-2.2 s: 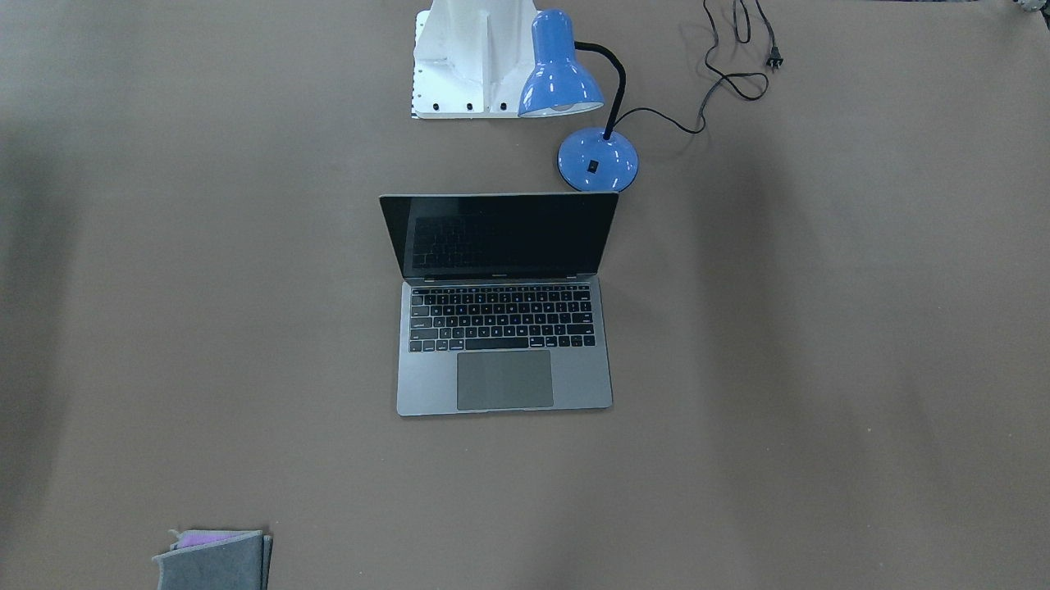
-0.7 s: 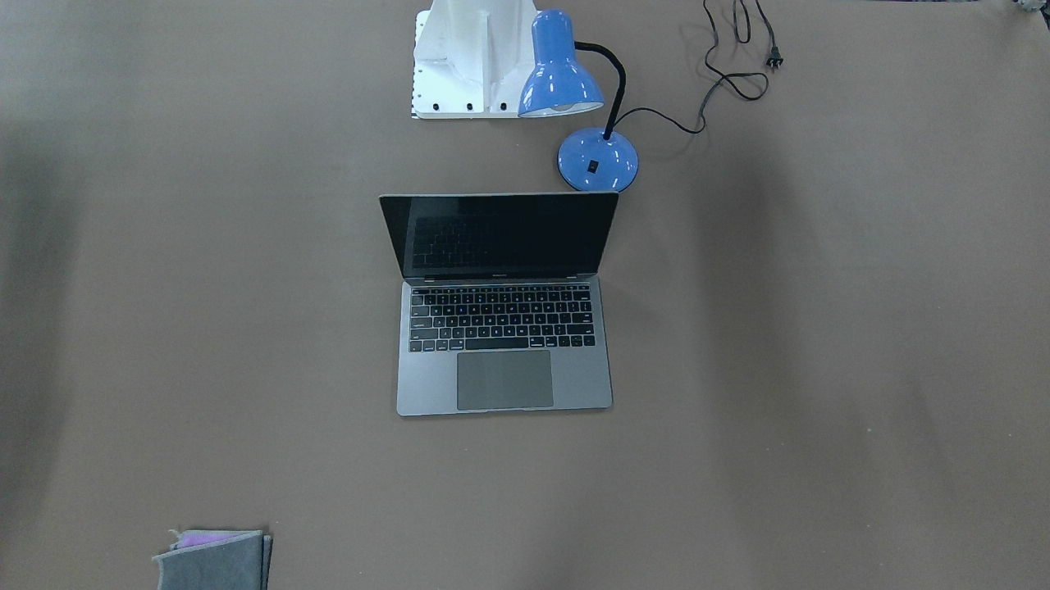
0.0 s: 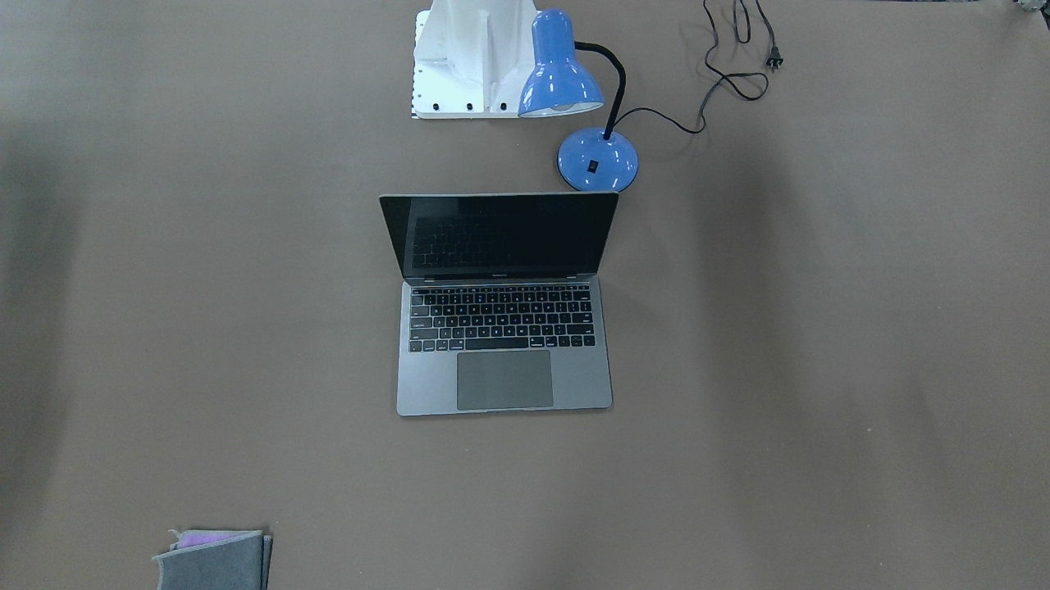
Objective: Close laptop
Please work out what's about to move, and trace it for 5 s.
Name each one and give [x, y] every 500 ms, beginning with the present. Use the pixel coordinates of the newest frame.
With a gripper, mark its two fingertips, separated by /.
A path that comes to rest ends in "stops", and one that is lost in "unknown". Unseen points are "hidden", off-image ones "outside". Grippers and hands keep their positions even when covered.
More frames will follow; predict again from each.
robot's left gripper: outside outside outside [1038, 261]/[988, 270] [868, 256]/[817, 266] [752, 221]/[715, 224] [670, 196]/[670, 196] [626, 174]/[626, 174] [608, 166]/[608, 166] [596, 164]/[596, 164] [588, 174]/[588, 174]
robot's right gripper: outside outside outside outside [50, 323]/outside [158, 245]/[123, 250] [232, 178]/[232, 178] [310, 140]/[310, 140] [364, 138]/[364, 138] [394, 160]/[394, 160] [412, 191]/[412, 191]

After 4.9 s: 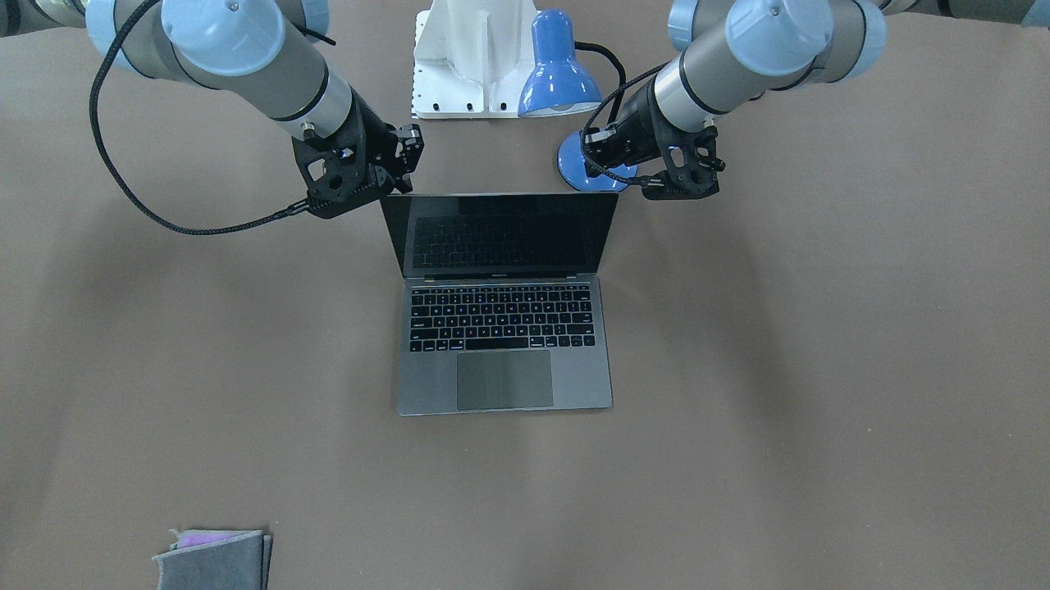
silver laptop: [500, 303] [502, 309] [502, 318] [502, 326] [503, 334] [503, 341] stops
robot's left gripper: [589, 172]/[589, 172] [582, 179]/[582, 179] [569, 208]/[569, 208] [560, 237]/[560, 237] [554, 273]/[554, 273] [543, 318]/[543, 318] [556, 362]/[556, 362] [557, 369]/[557, 369] [555, 368]/[555, 368] [575, 366]/[573, 367] [719, 357]/[669, 362]
robot's right gripper: [409, 184]/[409, 184] [412, 209]/[412, 209] [409, 220]/[409, 220] [420, 236]/[420, 236] [440, 272]/[440, 272] [456, 327]/[456, 327] [467, 361]/[467, 361] [468, 372]/[468, 372] [472, 373]/[472, 373] [449, 377]/[449, 377] [357, 380]/[320, 388]

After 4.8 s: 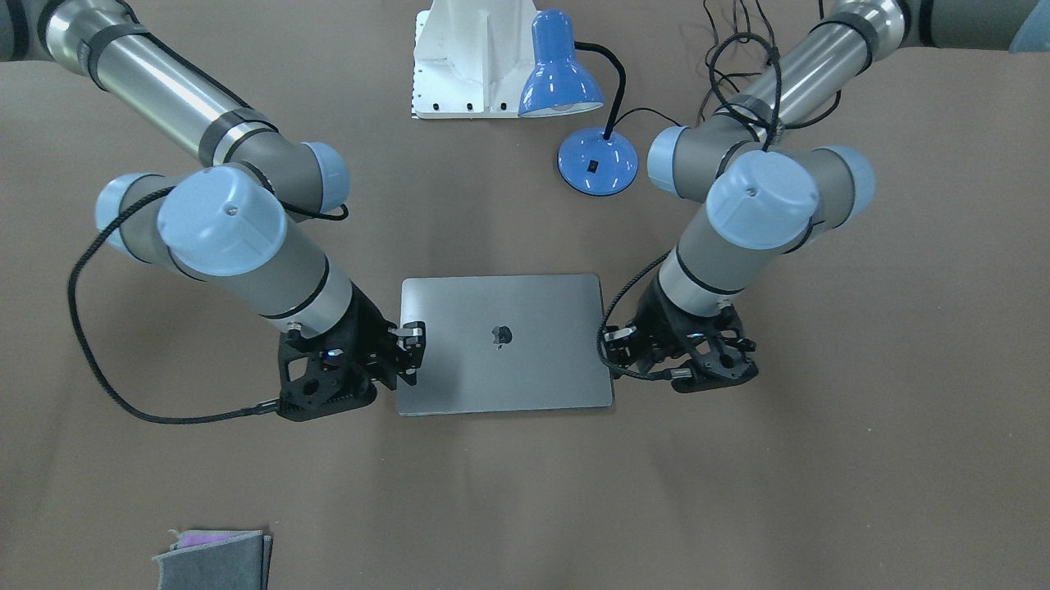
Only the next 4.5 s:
robot's left gripper: [637, 369]/[614, 372] [804, 335]/[737, 340] [979, 292]/[910, 297] outside/[1009, 259] outside/[1040, 253] outside outside stops
robot's right gripper: [411, 375]/[397, 379] [270, 389]/[207, 402] [85, 394]/[11, 407] outside outside outside outside stops

